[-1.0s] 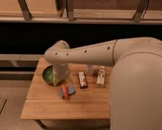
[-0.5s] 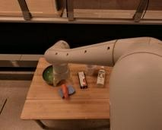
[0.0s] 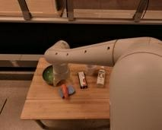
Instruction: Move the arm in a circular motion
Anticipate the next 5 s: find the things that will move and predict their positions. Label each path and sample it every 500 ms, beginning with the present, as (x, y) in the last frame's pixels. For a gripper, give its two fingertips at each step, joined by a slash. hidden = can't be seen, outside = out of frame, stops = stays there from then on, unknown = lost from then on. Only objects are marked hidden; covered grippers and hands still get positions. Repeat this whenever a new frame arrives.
robot's right gripper: (56, 86)/(72, 84) (56, 86)/(71, 84) (61, 86)/(67, 85) (63, 81)/(64, 81) (71, 62)/(72, 62) (72, 61)/(73, 61) (88, 51)/(89, 51) (79, 48)/(80, 48) (56, 52)/(57, 52) (45, 63)/(46, 62) (72, 62)/(73, 62)

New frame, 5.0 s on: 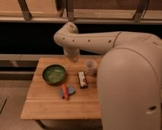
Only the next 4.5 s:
robot's right gripper: (72, 62)/(73, 62) (99, 57)/(100, 57) (82, 52)/(83, 51) (56, 59)/(57, 59) (52, 66)/(53, 65) (83, 60)/(84, 60) (99, 52)/(100, 52) (71, 51)/(72, 51) (47, 56)/(48, 55) (45, 61)/(46, 60)

